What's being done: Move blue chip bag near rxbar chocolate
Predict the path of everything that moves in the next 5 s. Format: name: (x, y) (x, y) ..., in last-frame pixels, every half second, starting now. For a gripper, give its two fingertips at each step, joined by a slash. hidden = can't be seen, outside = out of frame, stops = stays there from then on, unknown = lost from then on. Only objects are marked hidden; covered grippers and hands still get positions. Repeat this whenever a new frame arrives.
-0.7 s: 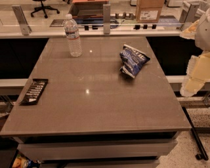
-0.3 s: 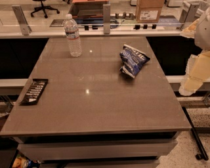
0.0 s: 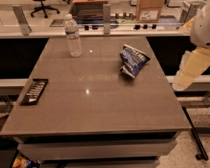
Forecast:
blue chip bag: (134, 61) (134, 61) (134, 61) (134, 61) (134, 61) (134, 61) (134, 61) (133, 60) (131, 57) stops
robot gripper with yellow fingers: (177, 88)/(179, 30) (160, 84)/(167, 33) (147, 83)/(158, 38) (137, 83)/(152, 42) (131, 79)/(146, 42) (126, 77)/(141, 42) (123, 76)/(138, 44) (124, 72)/(134, 49) (126, 64)/(130, 56) (127, 61)/(128, 58) (126, 61)/(128, 58)

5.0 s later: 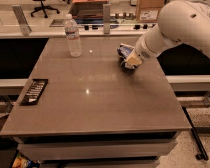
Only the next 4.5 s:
blue chip bag: (130, 56) (127, 56) (122, 54) (113, 55) (98, 62) (87, 73) (75, 83) (65, 90) (61, 89) (83, 119)
robot gripper with yellow fingers: (126, 61)/(128, 58) (130, 55)/(131, 52) (129, 49)/(130, 46) (122, 47)/(123, 44) (108, 53)/(109, 49) (95, 64)/(96, 60) (81, 75)/(82, 71) (71, 82)/(72, 77) (66, 80)/(67, 75) (64, 89)/(68, 61)

